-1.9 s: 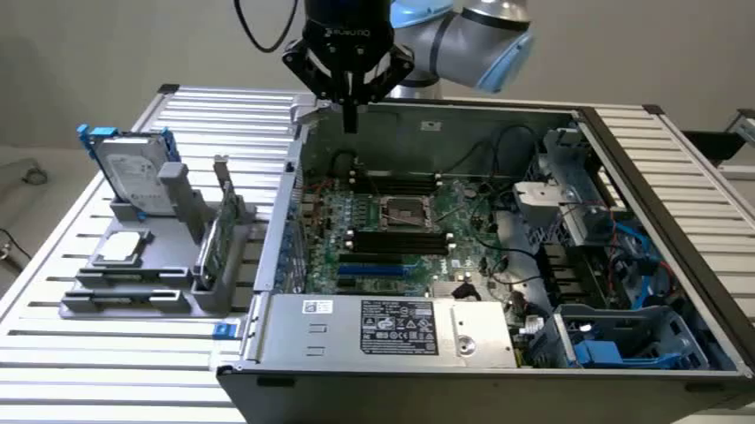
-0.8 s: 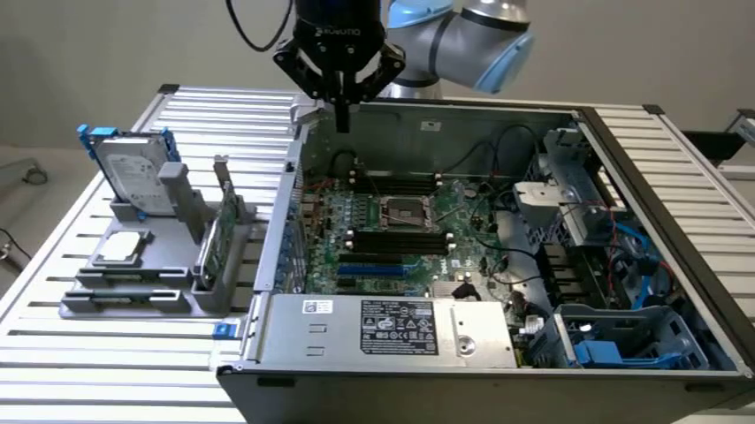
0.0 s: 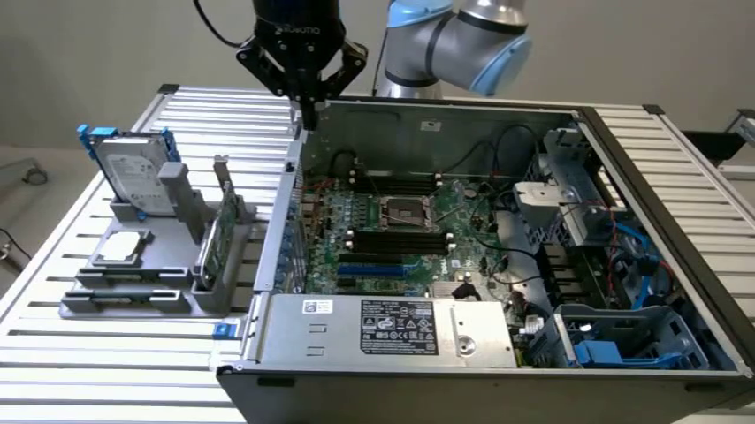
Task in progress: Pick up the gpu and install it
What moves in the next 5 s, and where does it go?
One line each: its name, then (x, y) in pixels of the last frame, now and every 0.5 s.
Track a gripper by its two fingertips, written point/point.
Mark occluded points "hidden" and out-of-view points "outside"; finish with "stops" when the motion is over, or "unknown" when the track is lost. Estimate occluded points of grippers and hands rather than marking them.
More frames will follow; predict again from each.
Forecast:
gripper: (310, 125)/(310, 125) (291, 125)/(291, 125) (272, 126)/(272, 126) (254, 128)/(253, 128) (237, 128)/(237, 128) (226, 127)/(226, 127) (220, 129)/(220, 129) (219, 133)/(218, 133) (208, 136)/(207, 136) (203, 139)/(202, 139) (202, 144)/(201, 144)

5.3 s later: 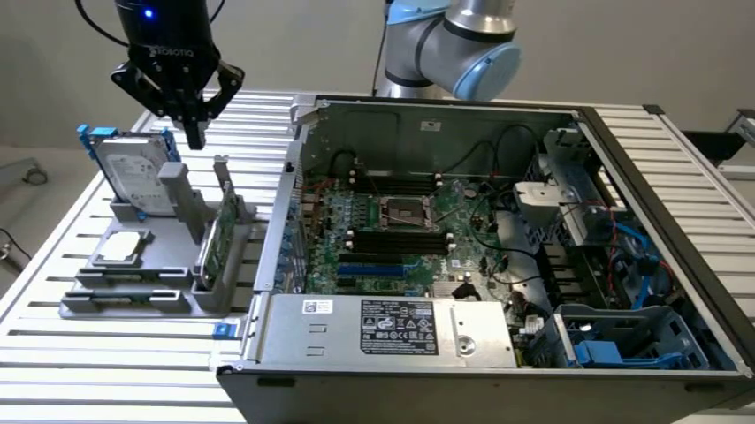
gripper: (198, 146)/(198, 146) (198, 146)/(198, 146) (198, 146)/(198, 146) (200, 146)/(196, 146) (209, 146)/(186, 146) (208, 158)/(179, 157) (205, 176)/(175, 176) (204, 190)/(174, 190) (208, 196)/(179, 196) (213, 201)/(184, 201) (215, 206)/(187, 207)

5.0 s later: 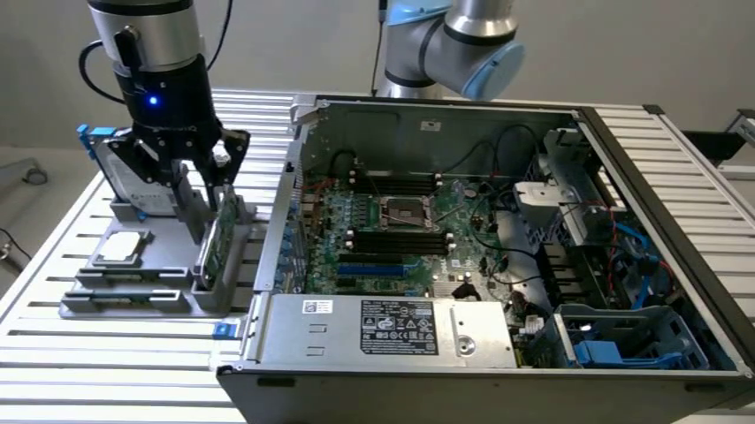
gripper: (215, 206)/(187, 207) (217, 211)/(189, 211) (219, 215)/(192, 216) (221, 219)/(194, 219) (223, 222)/(196, 222) (224, 223)/(199, 223) (221, 225)/(196, 225) (224, 227)/(199, 227) stops

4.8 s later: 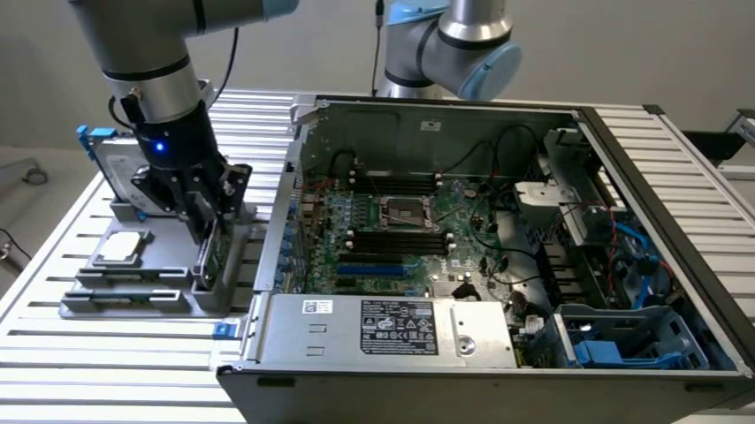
graphics card: (217, 233) (217, 233) (217, 234) (216, 234) (214, 230) (212, 226) (210, 221) (208, 217) (203, 204) (198, 191) (193, 178)
gripper: (227, 230)/(203, 230) (228, 229)/(204, 229) (227, 228)/(206, 229) (223, 229)/(210, 229) (223, 229)/(210, 229) (221, 226)/(209, 226) (217, 215)/(204, 215) (213, 203)/(199, 203) (208, 190)/(194, 190) (203, 175)/(188, 176) (199, 160)/(184, 161)

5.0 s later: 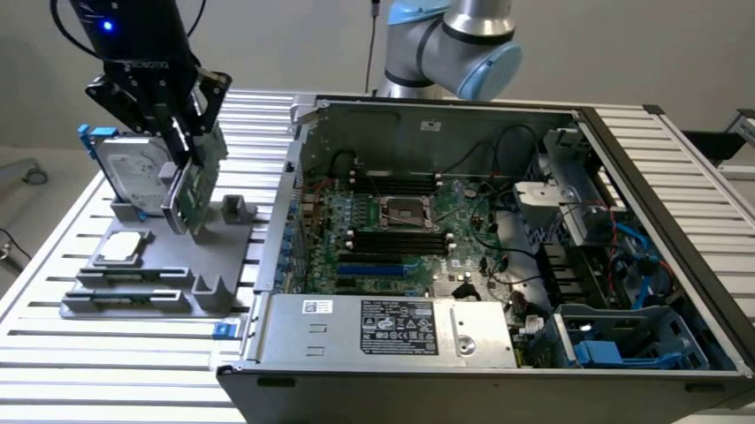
graphics card: (193, 178) (204, 166) (218, 151) (234, 143) (251, 143) (269, 144) (287, 145) (308, 148) (333, 153) (358, 159) (382, 166)
gripper: (199, 160)/(184, 161) (212, 144)/(196, 145) (227, 127)/(210, 128) (239, 116)/(222, 116) (254, 113)/(236, 112) (276, 116)/(258, 116) (298, 120)/(281, 120) (321, 123)/(304, 123) (345, 127)/(327, 127) (368, 132)/(351, 131) (391, 140)/(374, 139)

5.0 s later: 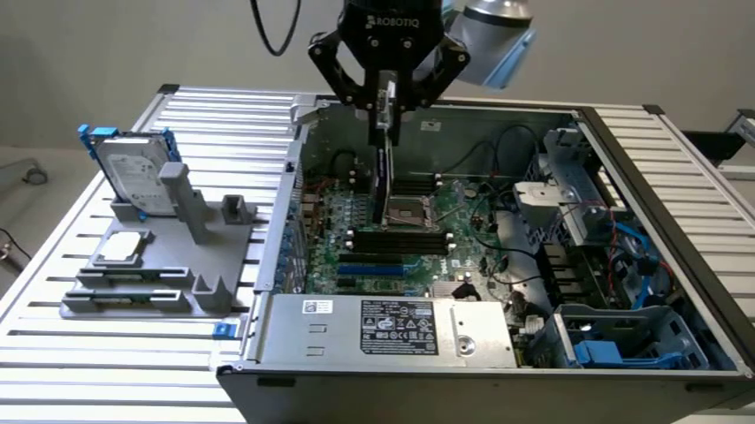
graphics card: (382, 166) (392, 168) (402, 170) (411, 171) (421, 173) (421, 173) (422, 174) (424, 175) stops
gripper: (391, 140)/(374, 139) (412, 147)/(396, 146) (427, 149)/(411, 148) (427, 149)/(411, 148) (427, 149)/(411, 148) (427, 149)/(411, 149) (429, 149)/(413, 149) (429, 150)/(414, 151) stops

